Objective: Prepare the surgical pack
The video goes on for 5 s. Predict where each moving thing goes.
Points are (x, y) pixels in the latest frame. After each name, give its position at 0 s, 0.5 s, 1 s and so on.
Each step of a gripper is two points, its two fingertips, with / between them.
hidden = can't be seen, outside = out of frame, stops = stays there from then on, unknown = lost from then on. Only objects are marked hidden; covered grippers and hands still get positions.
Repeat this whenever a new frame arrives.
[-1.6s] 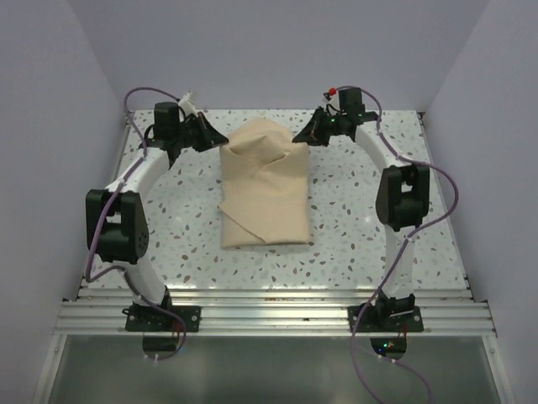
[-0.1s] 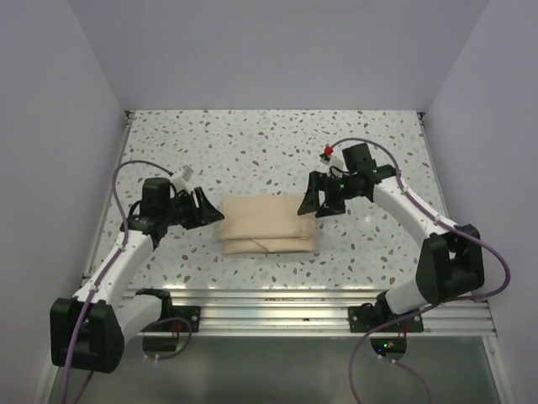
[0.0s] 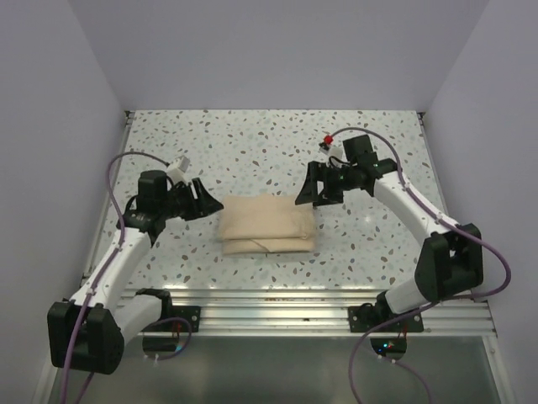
beige cloth surgical pack: (268, 223) (268, 223) (268, 223) (268, 229) (267, 236) (267, 236) (263, 232) (255, 217) (250, 209) stops
robot's left gripper: (211, 209)/(222, 206) (217, 189)/(227, 186) (217, 187)/(227, 185) (211, 196)/(221, 192) (209, 212)/(218, 208) (210, 231)/(211, 230) (196, 206)/(203, 204) (208, 212)/(220, 211) (239, 223)/(257, 228) (239, 222)/(256, 232) (244, 225)/(249, 228)
robot's right gripper: (296, 203)/(313, 204) (267, 192)/(279, 192) (260, 199)/(265, 199) (261, 215)/(266, 214) (292, 246)/(312, 244) (326, 243)/(326, 243) (308, 256)/(308, 256) (285, 191)/(287, 192) (309, 218)/(333, 226) (313, 237)/(337, 246) (311, 235)/(334, 243)

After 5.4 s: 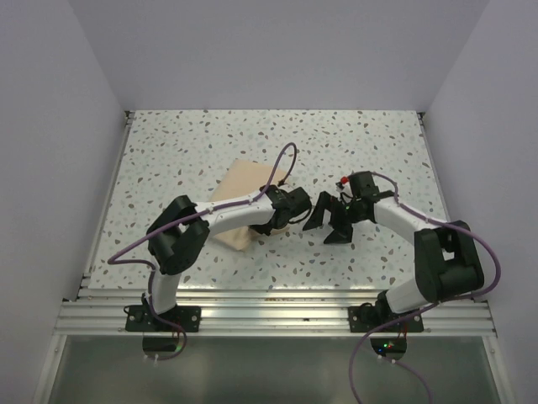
robot's left gripper: (248, 223)/(250, 224) (250, 221)/(251, 222) (255, 217)/(256, 217) (254, 215)/(255, 216) (256, 214)/(257, 215) (253, 214)/(265, 223) (250, 186)/(272, 195) (257, 190)/(279, 199) (258, 192)/(268, 196) (260, 194)/(263, 196) (256, 193)/(262, 195)
robot's right gripper: (304, 228)/(323, 241) (286, 217)/(288, 220) (257, 207)/(257, 208) (247, 203)/(248, 204) (276, 196)/(276, 197) (281, 202)/(282, 203) (286, 195)/(287, 196) (285, 193)/(286, 194) (282, 193)/(283, 194) (264, 195)/(265, 195) (258, 192)/(258, 192)

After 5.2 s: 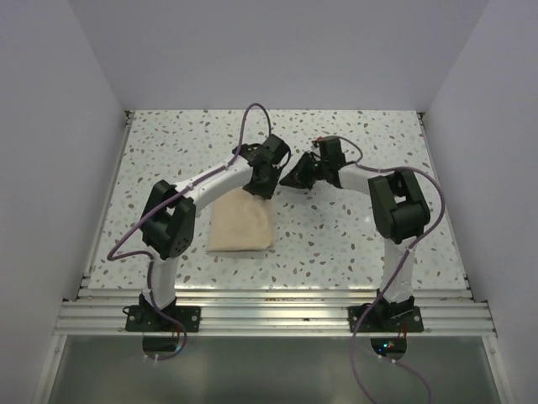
robot's left gripper: (255, 193)/(266, 197) (258, 199)/(274, 205) (259, 183)/(276, 189) (259, 187)/(260, 187) (257, 186)/(257, 187) (255, 186)/(262, 189) (260, 174)/(266, 176) (264, 168)/(264, 168) (271, 183)/(271, 183) (272, 179)/(272, 179) (266, 167)/(266, 167)
robot's right gripper: (280, 183)/(281, 184) (278, 175)/(279, 177) (277, 181)/(277, 182) (269, 187)/(269, 187) (252, 188)/(252, 188) (254, 186)/(254, 186) (281, 177)/(281, 177) (264, 185)/(264, 185) (263, 218)/(263, 218) (267, 221)/(267, 221) (265, 222)/(265, 222)

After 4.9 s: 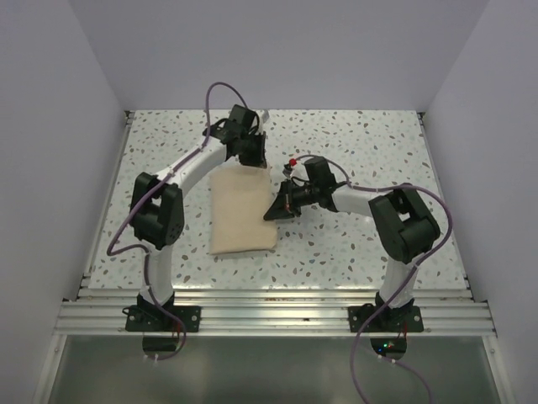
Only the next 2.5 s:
robot's left gripper: (266, 166)/(266, 166) (267, 176)/(267, 176) (229, 167)/(233, 167) (206, 200)/(206, 200) (234, 168)/(234, 167) (188, 171)/(192, 169)
robot's right gripper: (265, 218)/(265, 218) (268, 234)/(268, 234) (282, 205)/(282, 205) (282, 230)/(282, 230) (260, 246)/(260, 246) (292, 200)/(293, 200)

